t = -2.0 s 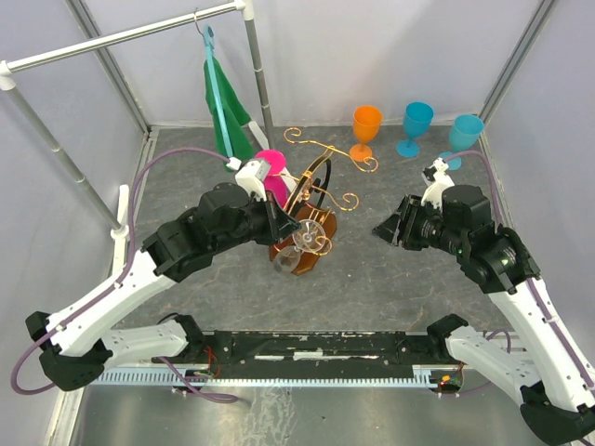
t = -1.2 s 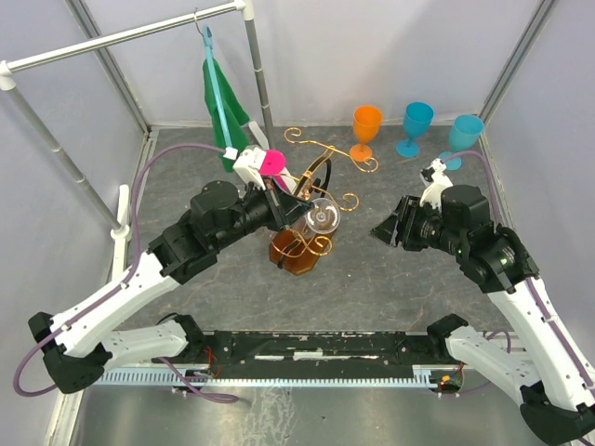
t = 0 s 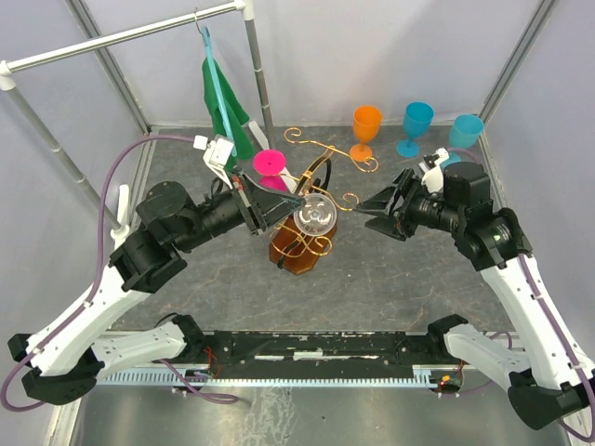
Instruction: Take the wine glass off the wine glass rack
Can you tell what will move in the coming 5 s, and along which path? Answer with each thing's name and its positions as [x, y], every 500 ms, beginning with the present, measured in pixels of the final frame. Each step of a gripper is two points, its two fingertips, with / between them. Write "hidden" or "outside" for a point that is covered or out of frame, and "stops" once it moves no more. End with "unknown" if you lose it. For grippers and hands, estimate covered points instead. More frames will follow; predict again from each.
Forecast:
clear champagne flute: [313, 215] [315, 211] [322, 203] [330, 200] [330, 200] [330, 199] [346, 187] [396, 165] [441, 170] [438, 169] [413, 137]
robot's left gripper: [304, 200]/[304, 200] [304, 200]/[304, 200] [312, 196]/[312, 196] [316, 198]/[316, 198] [317, 200]/[317, 200] [316, 203]/[316, 203] [290, 187]/[296, 223] [261, 187]/[270, 224] [249, 190]/[260, 226] [258, 189]/[271, 222] [258, 176]/[280, 207]
robot's right gripper: [356, 207]/[365, 221] [347, 188]/[351, 209] [343, 176]/[345, 208] [325, 171]/[327, 204] [324, 169]/[324, 199] [321, 169]/[321, 193] [321, 169]/[321, 192] [409, 114]/[409, 134] [463, 132]/[478, 146] [448, 141]/[467, 148] [410, 116]/[429, 115]

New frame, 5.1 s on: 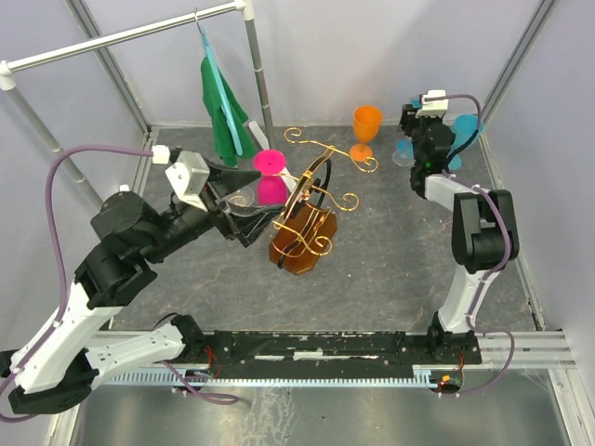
clear champagne flute: [410, 134] [399, 131] [396, 138] stops
robot's left gripper: [264, 173]/[286, 203] [262, 169]/[288, 201] [258, 170]/[285, 201] [255, 169]/[282, 199] [248, 176]/[275, 203] [245, 188]/[272, 205] [210, 189]/[241, 195] [203, 189]/[234, 195] [199, 189]/[230, 195] [196, 189]/[227, 194] [189, 191]/[220, 195]
robot's right gripper: [405, 106]/[424, 105] [388, 110]/[406, 107] [387, 120]/[405, 117] [386, 124]/[414, 121] [408, 101]/[442, 101] [338, 96]/[357, 98] [279, 143]/[295, 150] [272, 155]/[287, 160] [271, 155]/[279, 160] [270, 165]/[276, 168] [269, 163]/[271, 164]

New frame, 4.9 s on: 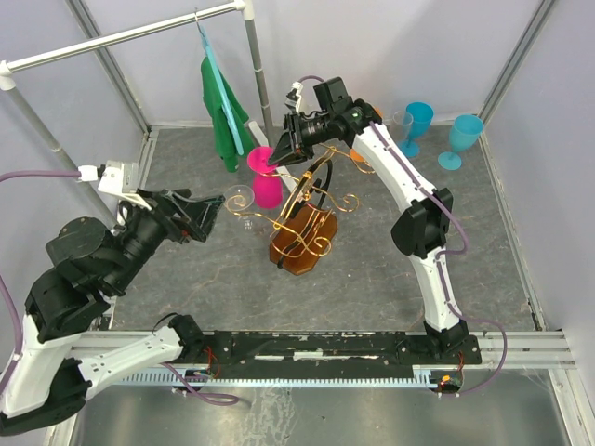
pink plastic goblet: [265, 177] [271, 177] [272, 177] [264, 173] [262, 173] [281, 178] [309, 155] [359, 118] [454, 159] [525, 200] [515, 196]
robot's left gripper: [193, 190]/[224, 194] [188, 191]/[219, 195] [188, 191]/[219, 195] [188, 191]/[219, 195] [187, 191]/[218, 195] [183, 192]/[214, 196] [179, 193]/[210, 198] [179, 193]/[210, 198] [180, 194]/[210, 198] [190, 190]/[221, 195] [189, 191]/[221, 196]
robot's right gripper: [269, 164]/[271, 165] [276, 161]/[278, 162] [279, 158]/[279, 158] [274, 159]/[274, 159] [271, 157]/[271, 157] [293, 161]/[293, 161] [330, 136]/[330, 136] [365, 104]/[365, 104] [455, 139]/[455, 139] [484, 194]/[484, 194] [474, 200]/[474, 200]

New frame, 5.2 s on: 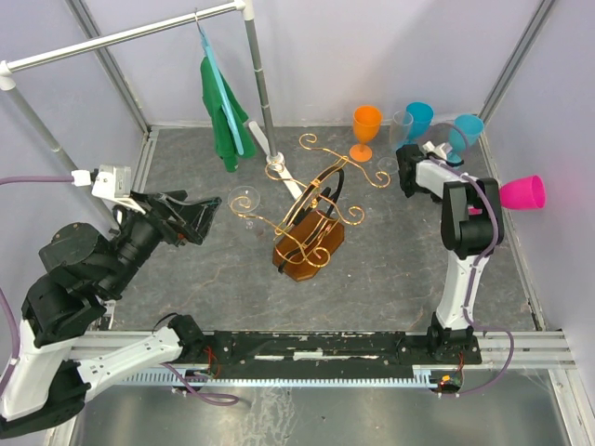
pink plastic goblet: [511, 195] [500, 200] [497, 197] [489, 195] [478, 195] [472, 197] stops
robot's left gripper: [189, 191]/[220, 196] [189, 191]/[221, 196] [187, 190]/[219, 195] [187, 190]/[219, 195] [187, 190]/[219, 195] [189, 190]/[221, 194] [189, 190]/[221, 195] [197, 189]/[229, 194] [187, 193]/[222, 189] [214, 202]/[226, 200] [236, 172]/[247, 168]
robot's right gripper: [472, 200]/[472, 200] [465, 210]/[465, 210] [464, 209]/[464, 209] [460, 211]/[460, 211] [449, 217]/[452, 215] [418, 211]/[440, 205] [402, 183]/[424, 181] [337, 135]/[350, 131] [263, 192]/[274, 189] [276, 184]/[289, 179] [293, 183]/[307, 177]

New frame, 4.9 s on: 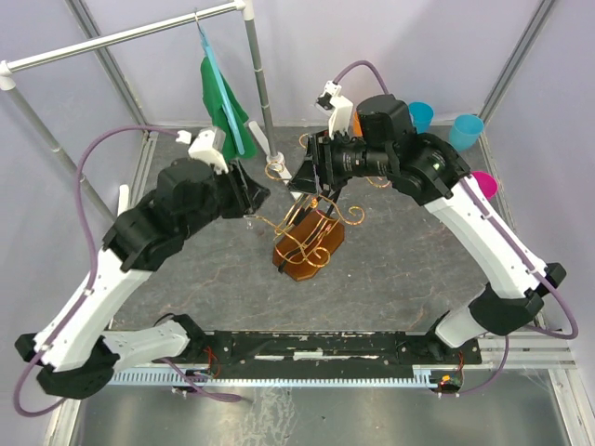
clear round wine glass: [249, 216] [249, 216] [249, 216] [249, 216] [240, 215] [241, 221] [233, 218] [232, 217] [242, 217] [249, 203] [246, 184]
robot's left gripper: [253, 192]/[266, 190] [216, 160]/[226, 155] [224, 188]/[232, 183] [234, 195]/[239, 191] [242, 190]/[242, 190] [246, 192]/[246, 192] [240, 193]/[240, 193] [232, 192]/[232, 192] [244, 200]/[244, 200] [245, 182]/[245, 182] [240, 163]/[240, 163]
robot's right gripper: [288, 185]/[302, 179] [305, 179]/[319, 172] [307, 180]/[322, 174] [311, 177]/[327, 170] [315, 175]/[331, 170] [321, 171]/[336, 166] [324, 172]/[340, 167] [328, 174]/[344, 169] [329, 173]/[344, 169] [326, 179]/[340, 176] [321, 176]/[335, 182]

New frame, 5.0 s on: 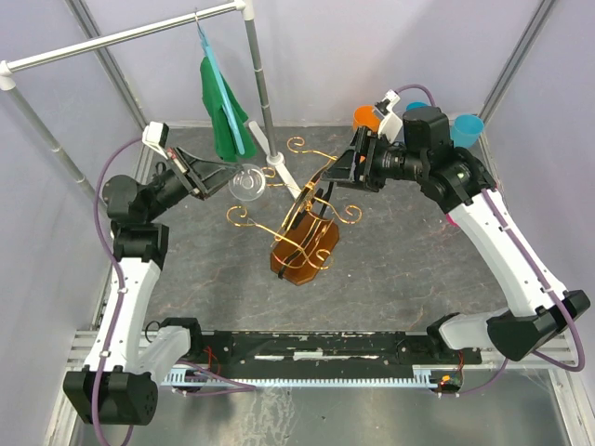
clear round wine glass: [246, 184] [245, 181] [247, 177] [248, 180] [249, 182] [249, 182] [249, 181] [271, 170] [367, 135] [419, 142] [433, 165]
robot's left gripper: [241, 165]/[241, 165] [238, 163]/[238, 163] [233, 174]/[233, 174] [232, 184]/[232, 184] [233, 189]/[233, 189] [233, 190]/[233, 190] [233, 181]/[232, 198] [228, 174]/[229, 210] [226, 171]/[229, 205] [231, 173]/[236, 199] [235, 166]/[240, 187]
robot's right gripper: [322, 176]/[336, 182] [305, 170]/[316, 191] [274, 156]/[280, 191] [254, 152]/[258, 190] [246, 147]/[249, 180] [244, 142]/[248, 175] [243, 145]/[247, 174] [260, 135]/[263, 162] [381, 97]/[381, 121] [429, 107]/[444, 122] [432, 136]/[454, 144]

